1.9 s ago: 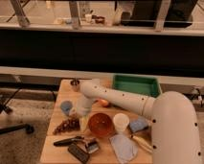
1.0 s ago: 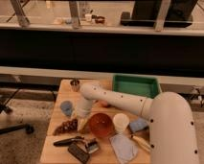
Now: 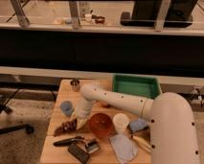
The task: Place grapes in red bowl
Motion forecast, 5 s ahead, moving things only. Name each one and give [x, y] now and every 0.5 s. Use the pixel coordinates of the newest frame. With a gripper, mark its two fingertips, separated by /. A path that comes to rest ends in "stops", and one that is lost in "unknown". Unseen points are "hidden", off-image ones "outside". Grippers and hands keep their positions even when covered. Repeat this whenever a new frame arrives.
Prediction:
bunch of red grapes: [68, 127] [67, 128] [63, 130] [60, 130] [55, 129] [50, 127] [44, 124] [42, 122] [42, 120] [43, 118] [46, 117]
robot's right gripper: [75, 126]/[74, 125] [74, 127]/[74, 126] [71, 129]/[70, 128] [66, 129]/[65, 128] [60, 128]/[59, 127] [54, 126]/[53, 125] [50, 123]/[49, 122] [49, 121]/[48, 120] [48, 120]/[47, 118] [49, 118]/[48, 117] [53, 116]/[51, 115]

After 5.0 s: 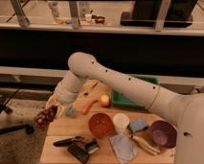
bunch of red grapes: [46, 117] [51, 115] [60, 113] [69, 109] [77, 106] [84, 105] [90, 104] [96, 103] [98, 105] [101, 106] [103, 108]
robot's right gripper: [53, 116]/[51, 115] [58, 114]/[57, 113] [66, 111]/[65, 110] [75, 108]/[74, 107] [83, 106]/[82, 104] [90, 104]/[89, 103] [95, 104]/[94, 102] [102, 103]/[101, 102] [104, 105]/[103, 104] [105, 106]/[104, 105] [108, 109]/[107, 107]

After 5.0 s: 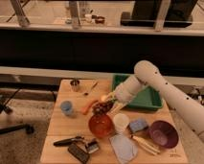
bunch of red grapes: [103, 108] [105, 112] [103, 118] [101, 120] [100, 120] [100, 121] [101, 123] stops
robot's right gripper: [108, 109]/[107, 107] [110, 112]/[109, 111] [108, 118]/[107, 117] [106, 120]/[105, 119] [105, 119]/[104, 118] [106, 120]/[105, 119] [105, 123]/[104, 121] [109, 129]/[100, 117] [113, 131]/[97, 114] [113, 131]/[97, 114] [111, 129]/[96, 111]

